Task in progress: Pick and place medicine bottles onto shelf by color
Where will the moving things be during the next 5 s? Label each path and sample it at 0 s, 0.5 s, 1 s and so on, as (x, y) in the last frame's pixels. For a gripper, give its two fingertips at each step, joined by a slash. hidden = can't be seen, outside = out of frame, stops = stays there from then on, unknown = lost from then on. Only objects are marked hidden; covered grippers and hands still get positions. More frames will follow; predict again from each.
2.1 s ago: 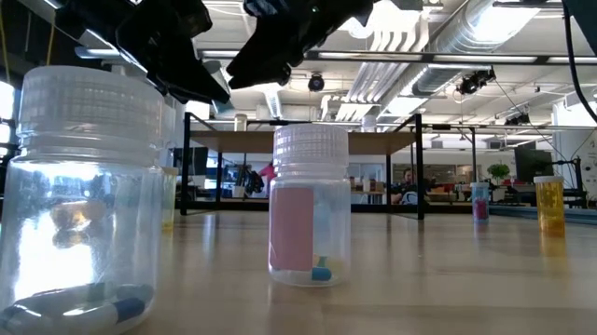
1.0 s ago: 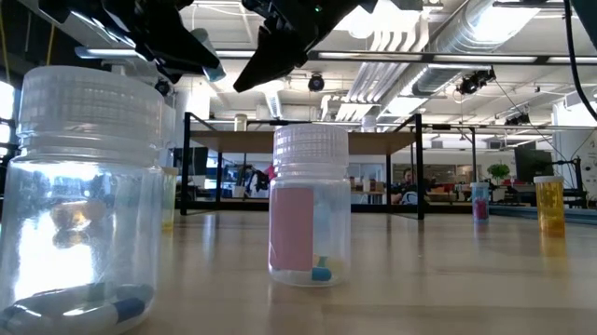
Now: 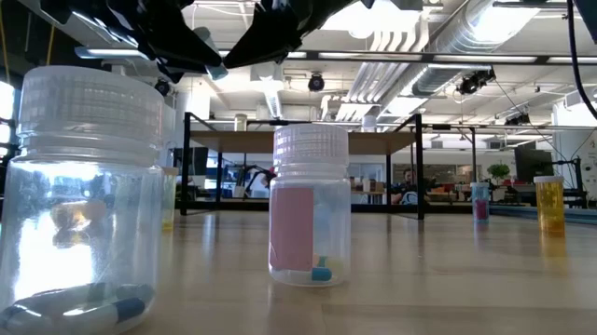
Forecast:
light blue pill bottle: (210, 53) (211, 49) (212, 45) (223, 32) (226, 33) (229, 36) (233, 35) (235, 33) (238, 32) (238, 32) (240, 36)
robot's left gripper: (224, 68)/(222, 62) (226, 62)/(224, 56) (226, 61)/(224, 55) (232, 51)/(230, 42) (233, 49)/(231, 42) (236, 52)/(235, 47) (242, 53)/(242, 49) (242, 51)/(242, 47) (245, 44)/(245, 39) stops
robot's right gripper: (226, 64)/(226, 64) (228, 62)/(228, 62) (231, 57)/(231, 57) (229, 55)/(229, 55) (235, 63)/(235, 63) (263, 29)/(264, 31) (251, 4)/(252, 14) (240, 11)/(241, 21) (239, 11)/(240, 22) (239, 12)/(240, 19) (241, 19)/(242, 25)

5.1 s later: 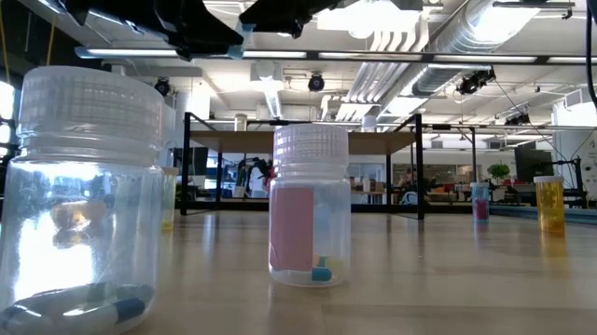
light blue pill bottle: (241, 37) (276, 33) (295, 69) (284, 108) (281, 124) stops
robot's left gripper: (241, 49)/(243, 42) (211, 35)/(214, 29) (211, 49)/(205, 35) (211, 53)/(205, 38) (211, 53)/(205, 38) (211, 53)/(205, 38) (211, 53)/(205, 38) (209, 57)/(204, 43) stops
robot's right gripper: (243, 20)/(244, 26) (273, 23)/(277, 27) (298, 55)/(302, 58) (278, 99)/(282, 102) (276, 115)/(279, 118) (278, 117)/(282, 120) (278, 116)/(283, 120) (297, 93)/(301, 98) (335, 99)/(333, 110) (400, 108)/(397, 122) (474, 104)/(476, 114)

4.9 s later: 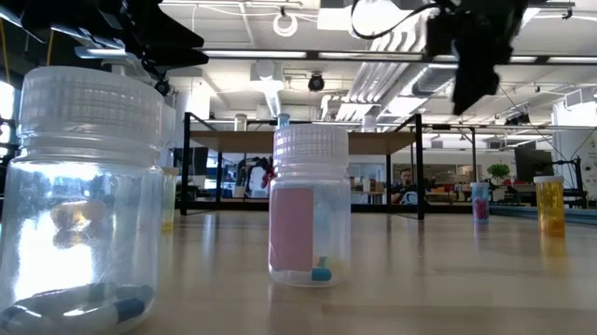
orange pill bottle: (550, 206) (550, 206) (550, 206) (550, 206) (550, 206) (550, 206) (550, 206) (550, 206) (550, 206) (551, 201) (509, 170)
robot's right gripper: (456, 104)/(457, 115) (516, 112)/(522, 120) (532, 113)/(540, 120) (542, 134)/(548, 137) (545, 142)/(544, 143) (529, 135)/(530, 141) (519, 136)/(526, 142) (541, 176)/(551, 180) (543, 188)/(553, 189) (551, 193)/(557, 193) (517, 161)/(523, 165)

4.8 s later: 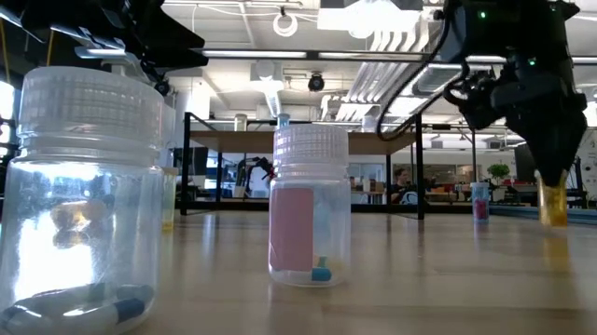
orange pill bottle: (552, 197) (445, 128) (385, 111) (340, 102) (339, 107) (345, 113) (334, 114) (335, 114) (337, 119) stops
robot's left gripper: (209, 61)/(206, 46) (208, 65)/(204, 50) (206, 69)/(202, 56) (206, 70)/(202, 57) (206, 71)/(202, 59) (210, 82)/(208, 72) stops
robot's right gripper: (550, 185)/(555, 187) (443, 116)/(449, 123) (365, 91)/(370, 97) (339, 93)/(343, 96) (342, 106)/(346, 107) (346, 105)/(349, 106) (335, 107)/(338, 109) (336, 108)/(339, 109) (340, 118)/(343, 118) stops

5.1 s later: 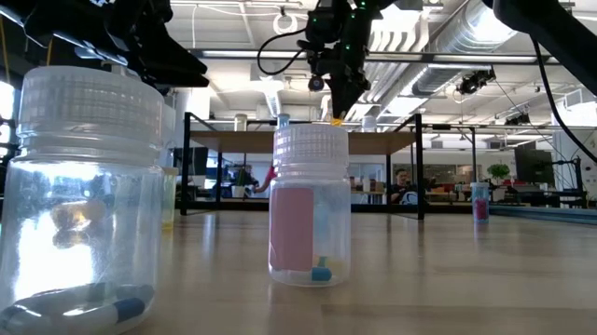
robot's right gripper: (336, 118)/(340, 119) (334, 117)/(338, 119) (333, 117)/(338, 119) (332, 117)/(339, 119) (329, 119)/(336, 121) (329, 125)/(336, 125) (329, 124)/(336, 124) (331, 109)/(337, 109) (340, 119)/(346, 120) (334, 133)/(340, 134) (333, 134)/(340, 134)

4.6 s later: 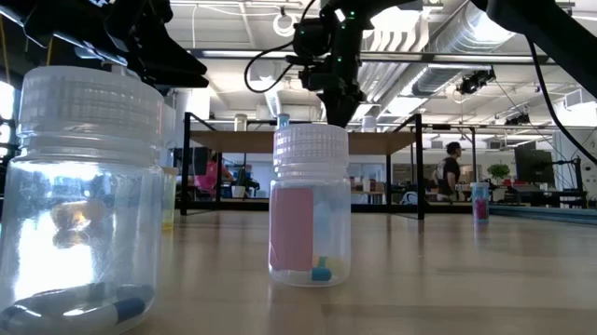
pale yellow pill bottle: (165, 198) (165, 198) (165, 198) (165, 198) (165, 198) (165, 198) (165, 198) (165, 198) (166, 198) (168, 195) (220, 130)
robot's left gripper: (209, 84)/(207, 73) (209, 83)/(207, 73) (207, 88)/(205, 78) (204, 93)/(202, 83) (187, 106)/(178, 90) (166, 112)/(148, 98) (171, 142)/(151, 135) (177, 168)/(159, 166) (178, 177)/(162, 176) (176, 176)/(166, 176) (227, 115)/(221, 115)
robot's right gripper: (332, 133)/(338, 134) (338, 133)/(344, 134) (343, 105)/(348, 107) (379, 85)/(382, 89) (387, 79)/(391, 85) (374, 105)/(379, 111) (373, 111)/(380, 115) stops

